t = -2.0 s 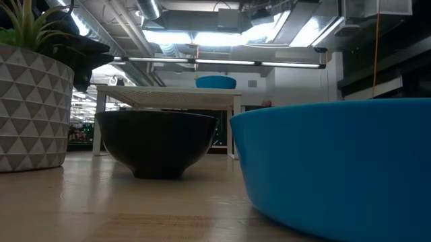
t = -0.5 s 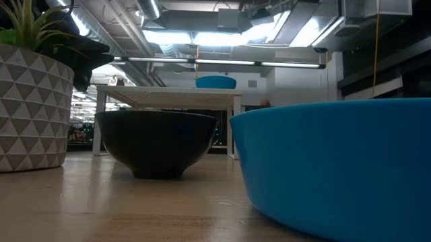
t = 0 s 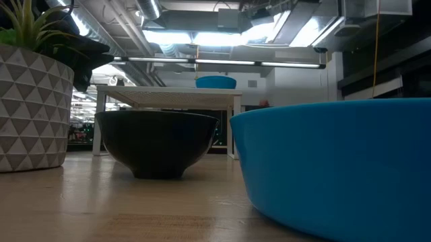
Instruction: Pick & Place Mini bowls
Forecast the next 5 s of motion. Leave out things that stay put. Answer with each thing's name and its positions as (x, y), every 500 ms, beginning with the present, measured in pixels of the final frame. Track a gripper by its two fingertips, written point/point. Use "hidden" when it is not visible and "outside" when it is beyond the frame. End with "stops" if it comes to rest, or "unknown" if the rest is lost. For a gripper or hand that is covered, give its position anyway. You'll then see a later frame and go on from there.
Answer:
blue plastic bowl: hidden hidden hidden hidden (350, 58) (302, 52) (281, 41) (268, 32) (276, 23) (273, 21) (254, 12)
robot's right gripper: outside outside outside outside (318, 36)/(318, 36) (280, 36)/(280, 36) (266, 34)/(266, 35) (267, 21)/(267, 21) (277, 15)/(277, 16) (272, 18)/(272, 18) (256, 13)/(256, 13)

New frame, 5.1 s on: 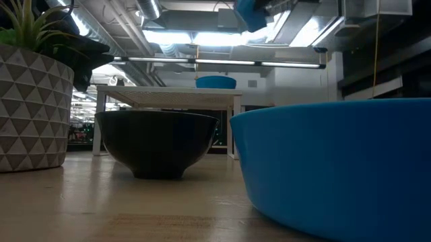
blue plastic bowl: (251, 11) (238, 29) (226, 47) (216, 62) (216, 66) (220, 71) (220, 71) (219, 72) (219, 73) stops
robot's right gripper: (253, 11)/(253, 11) (237, 31)/(237, 31) (226, 51)/(226, 51) (224, 63)/(224, 63) (224, 66)/(224, 66) (228, 69)/(228, 68) (228, 69)/(227, 68) (226, 68)/(226, 67) (232, 70)/(230, 68) (226, 68)/(226, 68) (231, 69)/(231, 69)

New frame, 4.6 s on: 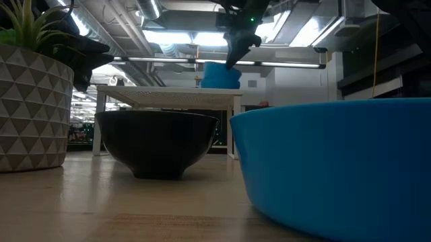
robot's right gripper: (227, 68)/(226, 68) (231, 69)/(230, 69) (228, 68)/(228, 68) (228, 68)/(227, 68) (227, 67)/(225, 66) (220, 58)/(220, 58) (218, 66)/(217, 66) (218, 69)/(218, 69) (214, 59)/(214, 60) (206, 32)/(206, 33) (202, 26)/(202, 27)

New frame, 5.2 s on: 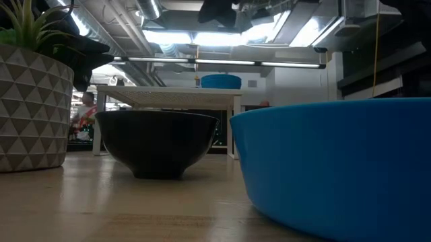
blue plastic bowl: (370, 169) (370, 169) (370, 169) (370, 169) (370, 169) (370, 169) (370, 169) (383, 156) (388, 110) hidden hidden
robot's right gripper: (201, 18)/(201, 21) (199, 3)/(203, 21) (170, 11)/(186, 36) outside outside outside outside/(408, 143) outside/(427, 149) outside outside outside

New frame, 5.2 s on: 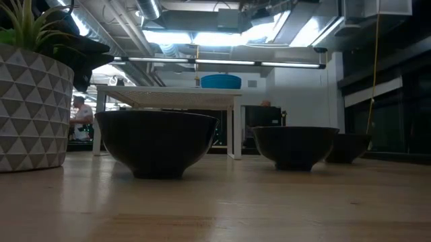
blue plastic bowl: hidden hidden (209, 1) (213, 7) (217, 17) (220, 43) (216, 48) (221, 49) (223, 52) (224, 57) (226, 64)
robot's right gripper: outside outside outside (202, 2)/(202, 2) (203, 8)/(203, 8) (209, 37)/(209, 37) (206, 41)/(207, 41) (214, 37)/(214, 37) (219, 45)/(219, 45) (219, 48)/(219, 48) (222, 62)/(222, 62)

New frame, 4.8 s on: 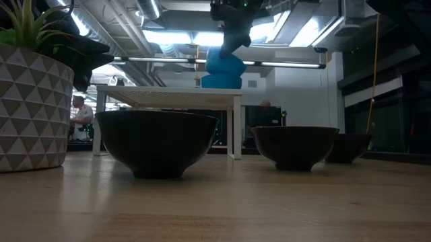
blue plastic bowl: (226, 63) (227, 66) (228, 69) (227, 72) (226, 73) (226, 76) (226, 79) (226, 79) (221, 78) (216, 78) (215, 78)
robot's right gripper: (221, 58)/(222, 59) (221, 62)/(222, 62) (225, 64)/(225, 64) (227, 65)/(228, 65) (218, 57)/(221, 59) (224, 65)/(225, 66) (229, 53)/(230, 53) (256, 72)/(256, 72) (247, 87)/(247, 87) (237, 86)/(238, 86) (236, 62)/(236, 62)

